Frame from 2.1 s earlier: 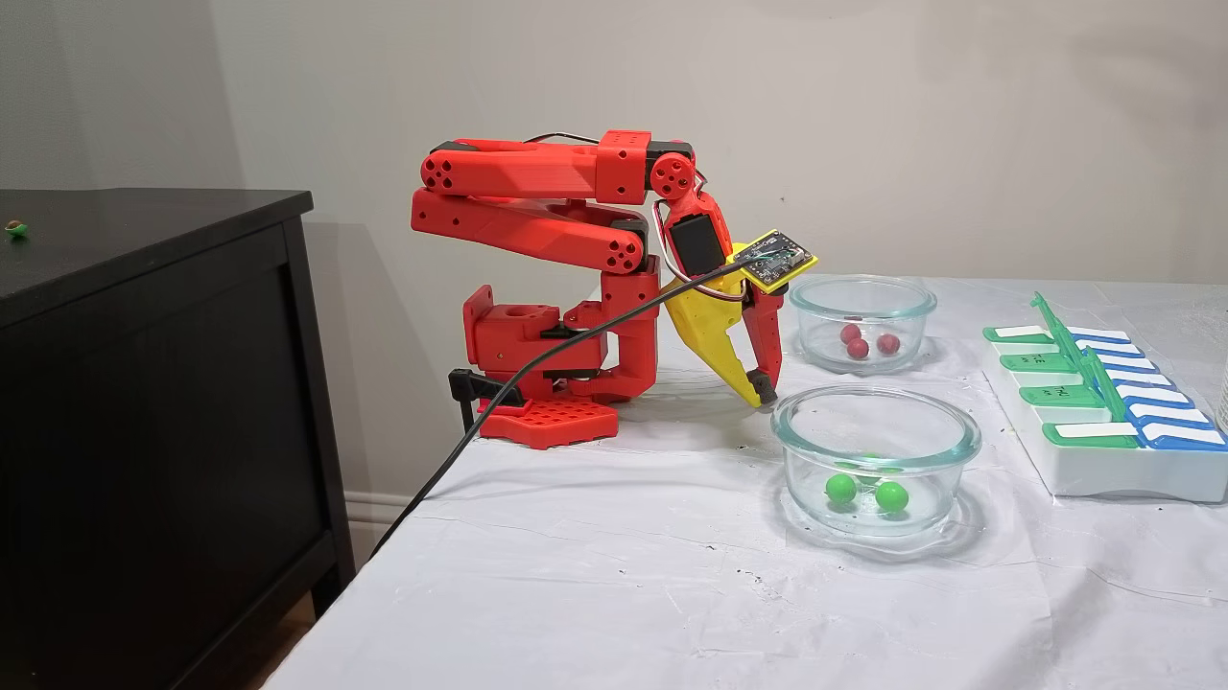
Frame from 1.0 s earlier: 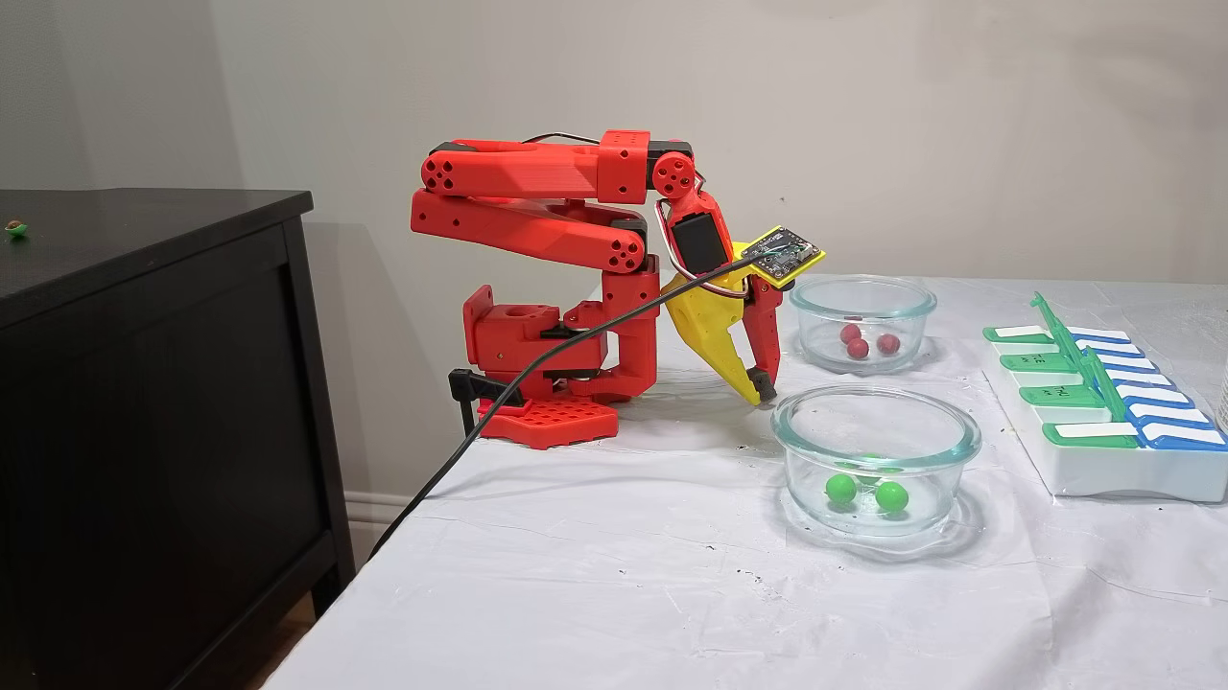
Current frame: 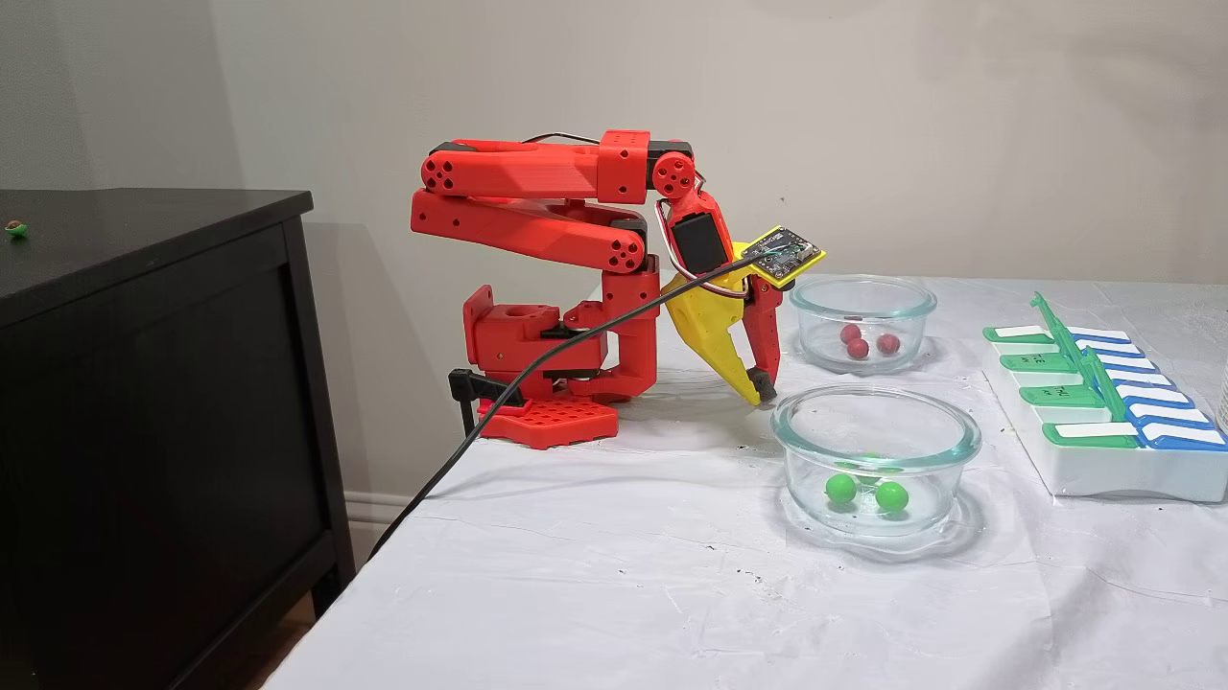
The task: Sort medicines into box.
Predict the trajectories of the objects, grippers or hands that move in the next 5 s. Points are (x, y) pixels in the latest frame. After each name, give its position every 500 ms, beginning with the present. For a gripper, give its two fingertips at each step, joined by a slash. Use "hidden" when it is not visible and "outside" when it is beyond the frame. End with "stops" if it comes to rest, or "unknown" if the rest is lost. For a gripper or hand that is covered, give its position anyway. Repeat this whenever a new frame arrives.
yellow and red gripper: (758, 406)/(771, 399) (758, 406)/(771, 399) (764, 398)/(777, 389) (770, 389)/(784, 379) (816, 265)/(829, 254) (827, 259)/(842, 251) (821, 253)/(838, 247) (844, 263)/(879, 247) (825, 299)/(858, 288) (833, 314)/(863, 303) (838, 328)/(868, 315)

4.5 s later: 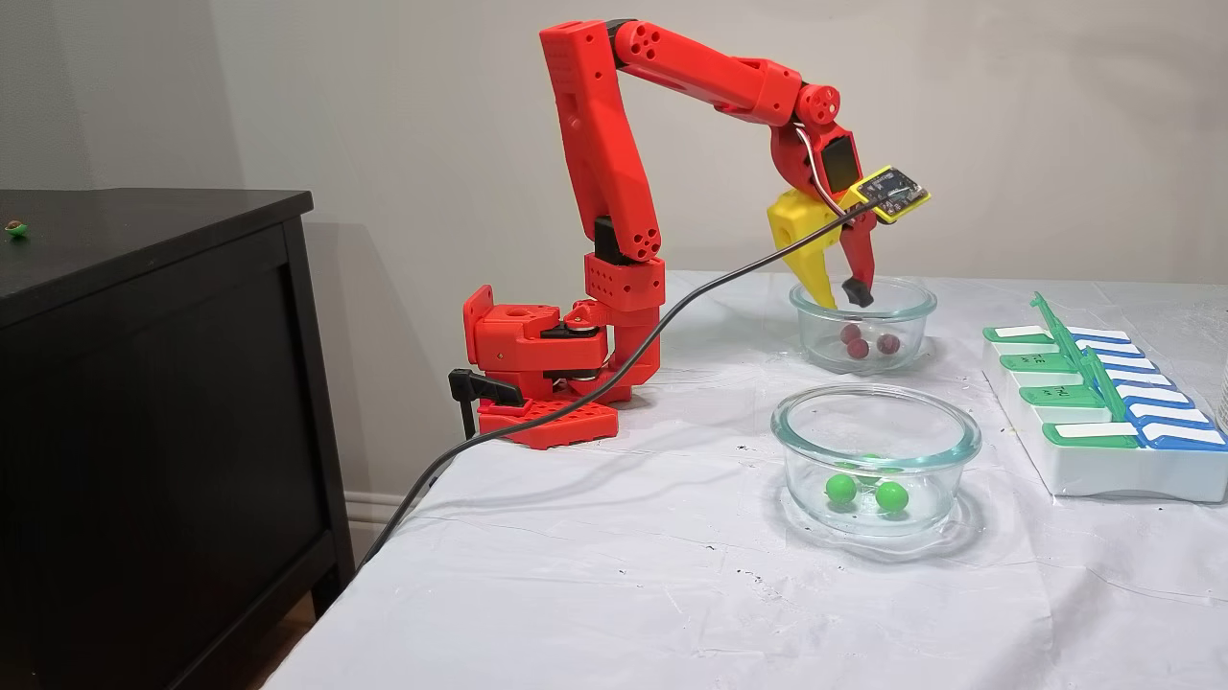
red ball: (858, 349) (858, 349) (850, 347) (829, 341) (821, 340) stops
yellow and red gripper: (833, 314)/(863, 303) (838, 328)/(868, 315) (840, 337)/(872, 324) (840, 340)/(873, 328) (836, 336)/(868, 325) (827, 328)/(859, 318) (819, 320)/(850, 310) (822, 330)/(854, 320) (821, 337)/(853, 329) stops

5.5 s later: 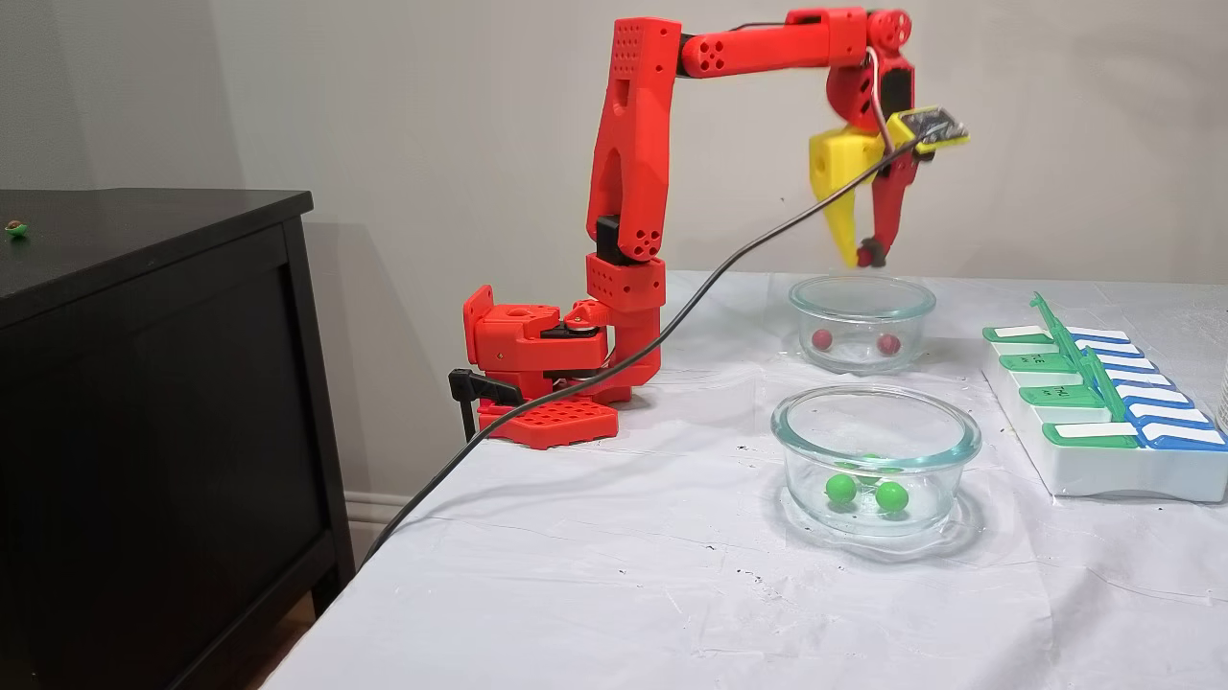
red ball: (863, 255) (935, 241) (994, 280) (1001, 313) (1007, 314) (1012, 315) (1017, 316) hidden hidden hidden hidden
yellow and red gripper: (852, 266)/(875, 263) (922, 257)/(951, 248) (981, 297)/(1011, 284) (989, 328)/(1020, 318) (995, 330)/(1025, 320) (1001, 332)/(1030, 321) (1003, 335)/(1036, 323) (994, 345)/(1046, 328) (929, 301)/(944, 297) (868, 269)/(883, 266) (817, 243)/(833, 241)

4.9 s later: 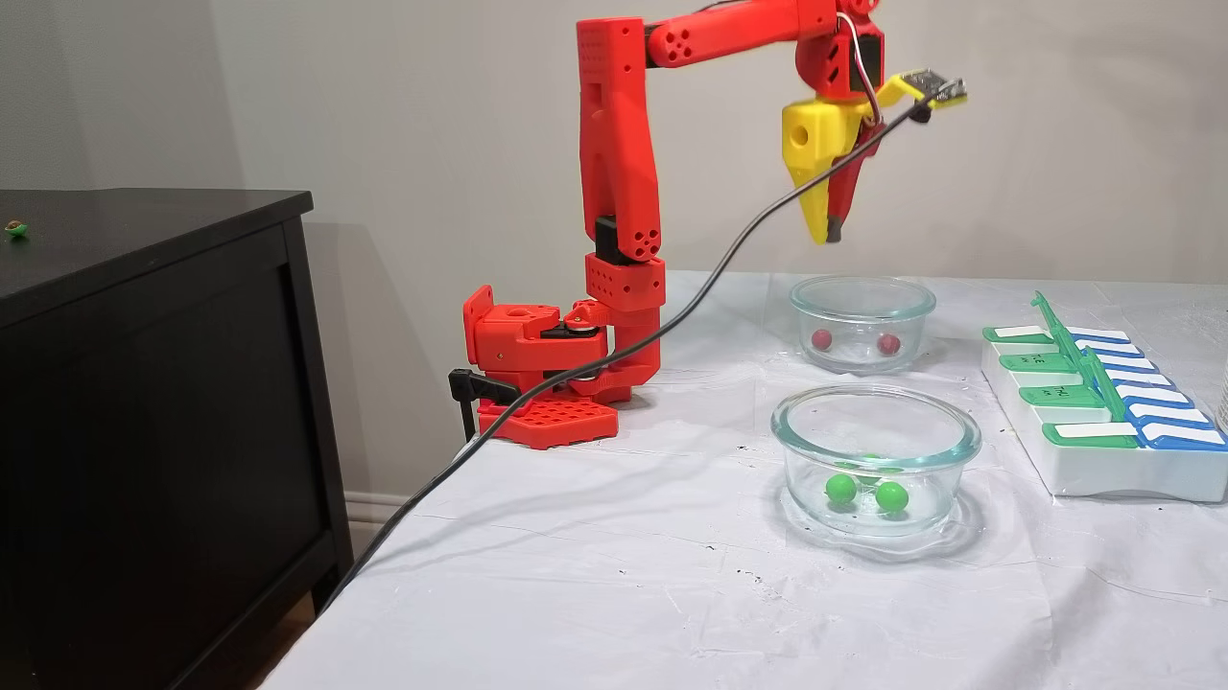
red ball: (888, 343) (888, 343) (888, 343) (888, 343) (888, 343) (888, 343) (888, 343) (887, 342) (885, 340) (883, 337) (826, 347)
yellow and red gripper: (819, 243)/(835, 241) (809, 241)/(824, 239) (796, 228)/(812, 226) (806, 257)/(821, 253) (810, 282)/(823, 278) (810, 290)/(826, 285) (810, 298)/(830, 292) (811, 312)/(834, 305) (813, 332)/(840, 321) (816, 351)/(846, 337) (809, 347)/(842, 337)

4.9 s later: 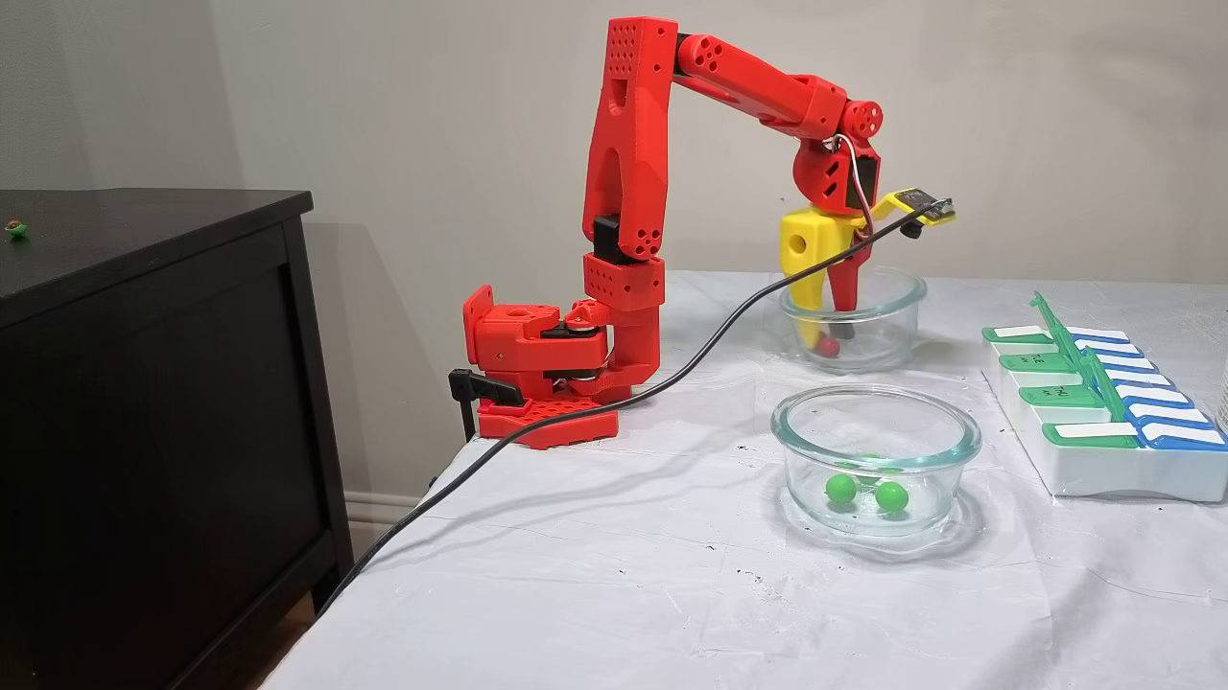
red ball: (817, 337) (817, 337) (816, 337) (846, 302) (897, 299) (953, 303) (999, 311) (1008, 334) (1020, 352) (1040, 349) hidden
yellow and red gripper: (810, 347)/(842, 337) (808, 347)/(842, 337) (806, 349)/(829, 341) (836, 314)/(858, 308) (887, 311)/(911, 304) (942, 317)/(970, 308) (988, 327)/(1019, 315) (998, 350)/(1027, 338) (1010, 367)/(1039, 355) (1030, 365)/(1059, 350) (1025, 381)/(1068, 361)

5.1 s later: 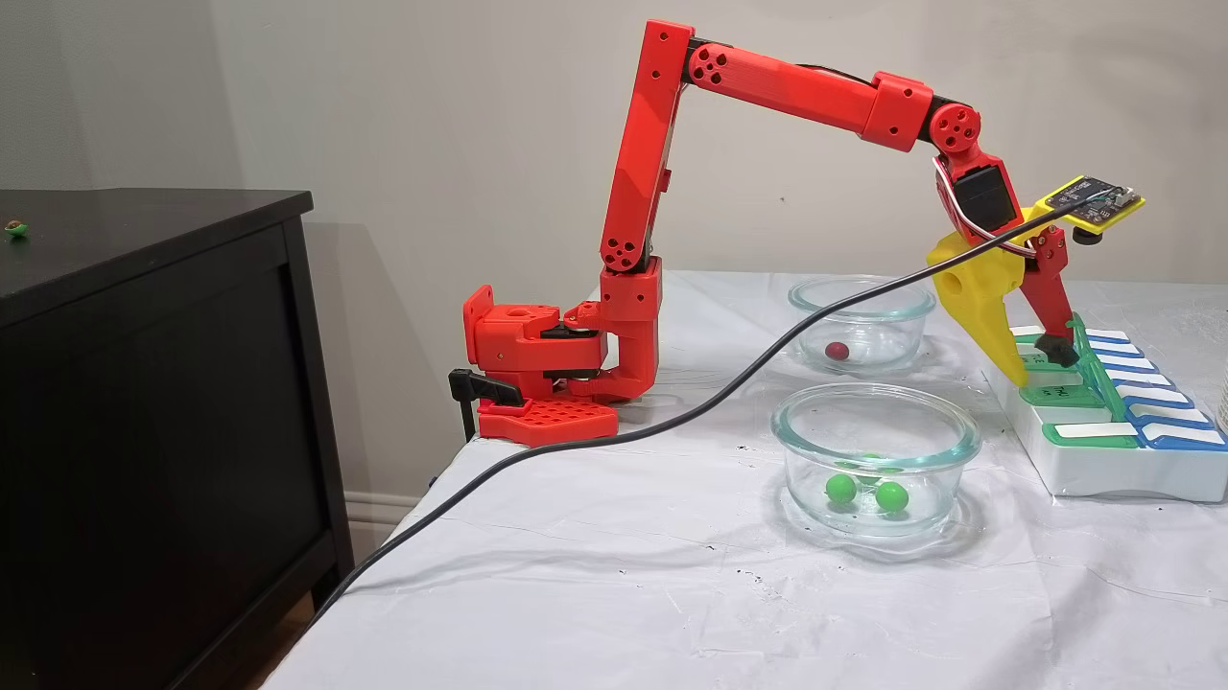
yellow and red gripper: (1023, 385)/(1069, 364) (939, 317)/(966, 307) (873, 287)/(889, 284) (835, 314)/(852, 312) (836, 329)/(854, 324) (836, 344)/(857, 335) (835, 356)/(858, 347) stops

